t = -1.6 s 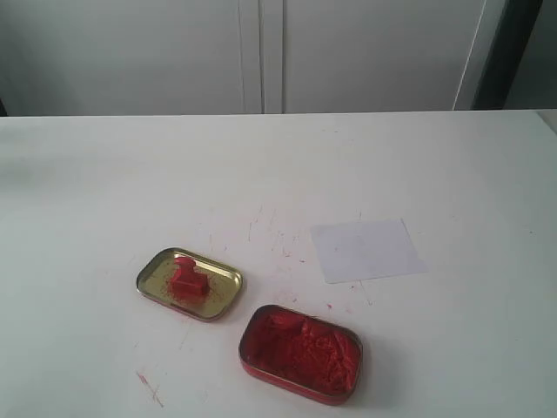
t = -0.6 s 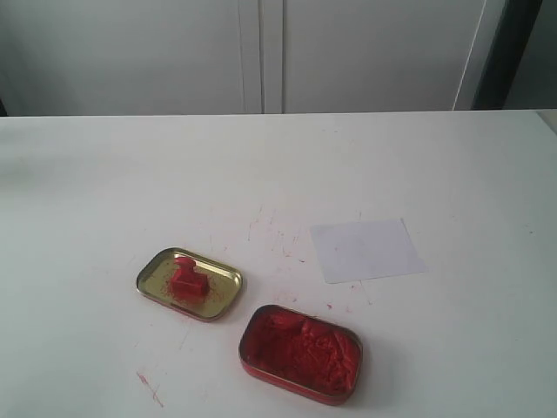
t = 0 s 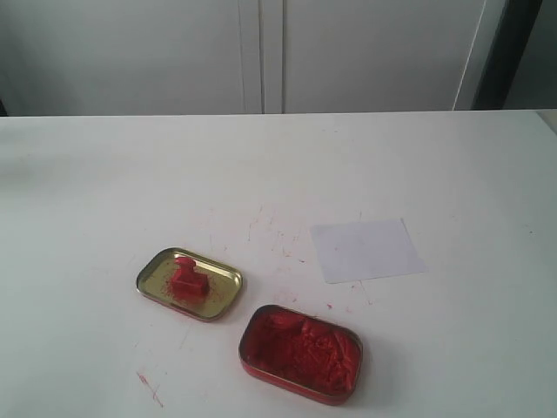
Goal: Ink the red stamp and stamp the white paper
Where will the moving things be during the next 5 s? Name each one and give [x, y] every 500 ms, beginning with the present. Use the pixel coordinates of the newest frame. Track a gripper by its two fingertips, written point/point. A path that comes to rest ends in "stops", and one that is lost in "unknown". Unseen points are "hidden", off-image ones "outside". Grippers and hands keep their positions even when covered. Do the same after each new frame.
robot's right gripper: outside outside outside outside outside outside outside [512, 127]/[512, 127] [387, 134]/[387, 134] [309, 162]/[309, 162] [250, 183]/[250, 183]

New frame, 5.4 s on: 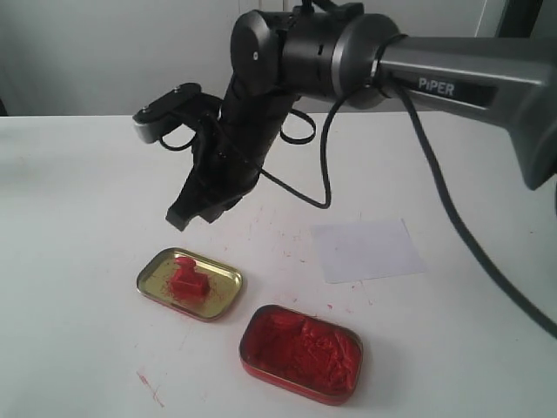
red stamp: [188, 280] [188, 280] [188, 280] [188, 280] [188, 280] [190, 279] [183, 254] [204, 267] [242, 296] [283, 329] [298, 345]
robot's right gripper: [207, 216]/[207, 216] [171, 255]/[176, 242] [175, 268]/[188, 242] [182, 285]/[195, 260] [185, 280]/[193, 265] [187, 276]/[191, 268] [179, 254]/[185, 246] [193, 261]/[199, 253] [253, 293]/[259, 284] [294, 338]/[299, 329] [289, 345]/[294, 336]

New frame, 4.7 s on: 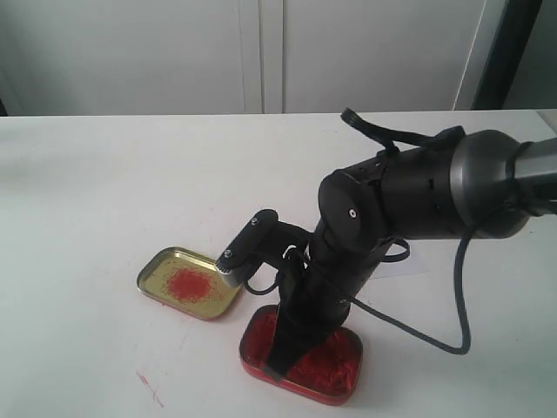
red stamp: [300, 342] [296, 347] [298, 347] [301, 347] [298, 347] [300, 348] [300, 345] [298, 341] [296, 351] [297, 345] [284, 312]
red ink pad tin: [301, 354] [301, 354] [301, 354] [301, 354] [301, 354] [309, 355] [308, 353] [305, 351] [303, 367] stops
robot's right gripper: [290, 342]/[296, 333] [288, 348]/[294, 339] [296, 362]/[301, 352] [298, 367]/[304, 358] [296, 364]/[302, 355] [302, 356]/[309, 347] [290, 336]/[297, 328] [288, 335]/[296, 329] [290, 348]/[299, 344] [292, 343]/[300, 340] [280, 319]/[289, 316]

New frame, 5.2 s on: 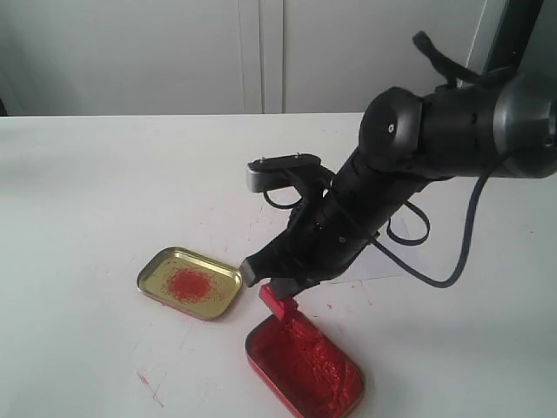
red stamp: [280, 298] [319, 248] [346, 241] [351, 239] [361, 233] [365, 233] [365, 237] [364, 241] [361, 238] [359, 239] [357, 242]
white paper: [367, 251] [367, 251] [367, 251] [367, 251] [367, 251] [367, 250] [366, 250] [364, 250] [359, 248] [356, 249] [354, 251]
robot's right gripper: [275, 295]/[284, 291] [314, 247]/[323, 245] [347, 232]/[356, 230] [347, 237]/[356, 235] [357, 230]/[366, 228] [361, 249]/[369, 248] [362, 255]/[371, 254] [359, 243]/[367, 241] [353, 238]/[362, 237] [356, 236]/[364, 237] [350, 241]/[358, 243]

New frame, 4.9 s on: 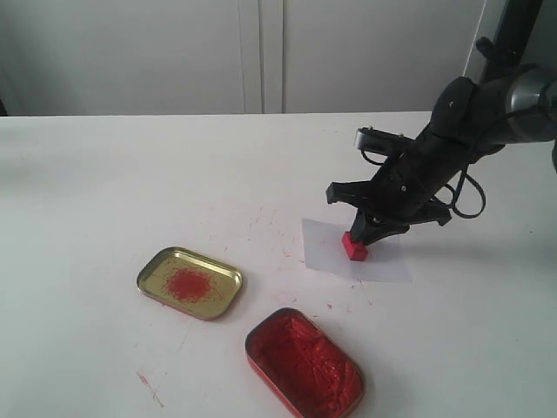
red stamp: [357, 242] [358, 241] [360, 227] [350, 212] [313, 229] [264, 263] [232, 297] [211, 330] [194, 357] [196, 355] [201, 351]
robot's right gripper: [350, 241]/[358, 243] [355, 242]/[362, 244] [357, 227]/[365, 229] [349, 210]/[357, 212] [325, 205]/[332, 207] [260, 254]/[267, 255] [209, 301]/[217, 300] [186, 357]/[195, 354] [187, 355]/[196, 352] [177, 354]/[207, 345] [185, 331]/[216, 319]

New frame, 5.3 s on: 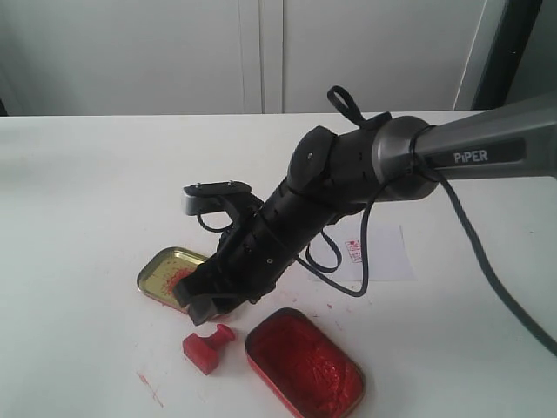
robot's right gripper: [192, 318]/[221, 306] [207, 311]/[208, 311] [211, 300]/[211, 300] [248, 253]/[248, 253] [313, 224]/[313, 224] [381, 247]/[381, 247] [451, 248]/[451, 248] [491, 260]/[491, 260] [525, 234]/[525, 234] outside outside

